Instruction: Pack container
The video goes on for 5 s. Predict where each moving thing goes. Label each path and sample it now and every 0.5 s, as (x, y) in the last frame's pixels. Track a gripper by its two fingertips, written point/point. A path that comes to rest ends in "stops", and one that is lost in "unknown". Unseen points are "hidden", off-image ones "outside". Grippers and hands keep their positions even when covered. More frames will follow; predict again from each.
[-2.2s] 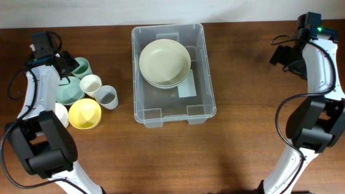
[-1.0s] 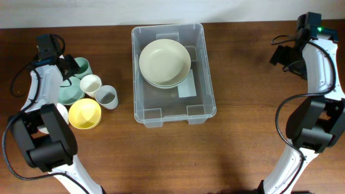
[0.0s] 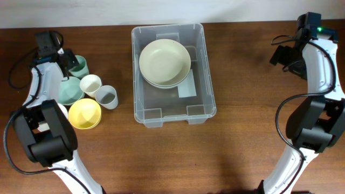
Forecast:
green cup: (79, 66) (78, 67) (78, 67) (74, 54) (83, 42) (142, 47) (165, 61) (179, 77) (192, 93) (195, 98) (195, 101)
robot's left gripper: (65, 63)/(67, 62) (61, 59)/(70, 55) (66, 67)/(75, 63) (71, 66)/(71, 66) (62, 35)/(62, 35) (131, 39)/(131, 39) (181, 68)/(181, 68) (187, 77)/(187, 77) (187, 87)/(187, 88) (190, 92)/(191, 93) (188, 82)/(196, 87)

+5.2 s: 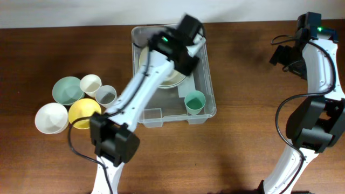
cream cup: (91, 86) (91, 86) (91, 86) (91, 86) (91, 86) (91, 86) (91, 86) (92, 85) (92, 77) (93, 53) (135, 44)
robot's left gripper: (177, 59)/(187, 65) (92, 54)/(107, 53) (53, 67)/(67, 62) (66, 71)/(78, 67) (70, 71)/(83, 68) (74, 74)/(84, 72) (73, 79)/(89, 77) (83, 84)/(92, 84) (87, 82)/(88, 82) (75, 47)/(75, 47) (135, 44)/(135, 44)

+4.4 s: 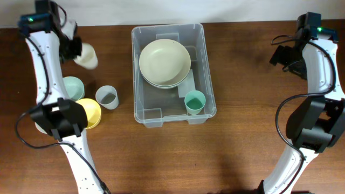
cream cup: (85, 56) (124, 41) (181, 56) (198, 75) (199, 86) (198, 93) (197, 100) stops
robot's left gripper: (77, 55)/(77, 55) (119, 42)/(119, 42) (173, 54)/(173, 54) (194, 76)/(194, 76) (192, 80)/(192, 80) (189, 85)/(189, 85) (184, 82)/(194, 88) (130, 54)/(143, 56) (38, 54)/(56, 47) (73, 88)/(87, 84) (86, 93)/(97, 91)

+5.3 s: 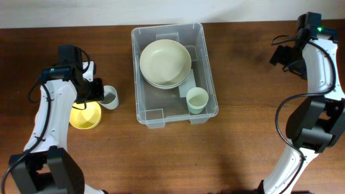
grey cup: (107, 97) (107, 97) (106, 93) (103, 83) (140, 61) (180, 73) (198, 91) (197, 92) (199, 96) stops
robot's left gripper: (92, 97)/(103, 96) (91, 98)/(102, 97) (94, 99)/(104, 98) (95, 88)/(96, 88) (127, 54)/(127, 54) (175, 70)/(175, 70) (192, 84)/(192, 85) (189, 84)/(189, 84) (183, 76)/(198, 85) (134, 65)/(152, 65) (64, 74)/(84, 66)

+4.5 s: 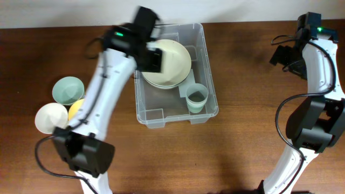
green bowl: (68, 91) (68, 91) (68, 91) (68, 91) (68, 91) (72, 89) (57, 65) (113, 51) (137, 64) (158, 81) (170, 93)
robot's left gripper: (134, 65)/(152, 65) (64, 74)/(84, 66) (46, 86)/(60, 76) (68, 91)/(79, 83) (81, 87)/(93, 82) (88, 86)/(88, 86) (76, 61)/(76, 61) (134, 54)/(134, 54) (156, 68)/(156, 68) (174, 88)/(174, 88) (180, 101)/(180, 101)

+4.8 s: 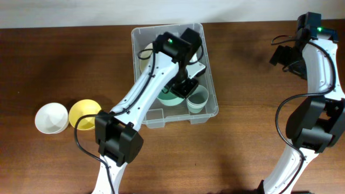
green bowl: (171, 92) (168, 96) (166, 100) (163, 103) stops
yellow bowl: (85, 114) (85, 114) (85, 114) (85, 114) (85, 114) (85, 115) (84, 119) (85, 115) (89, 51) (126, 63) (152, 72)
robot's left gripper: (184, 97)/(184, 97) (172, 99)/(185, 106) (143, 75)/(159, 77) (86, 74)/(103, 66) (87, 96)/(98, 85) (88, 112)/(96, 101) (94, 110)/(95, 109) (94, 104)/(94, 104) (108, 42)/(108, 42) (153, 68)/(153, 68) (166, 76)/(166, 76)

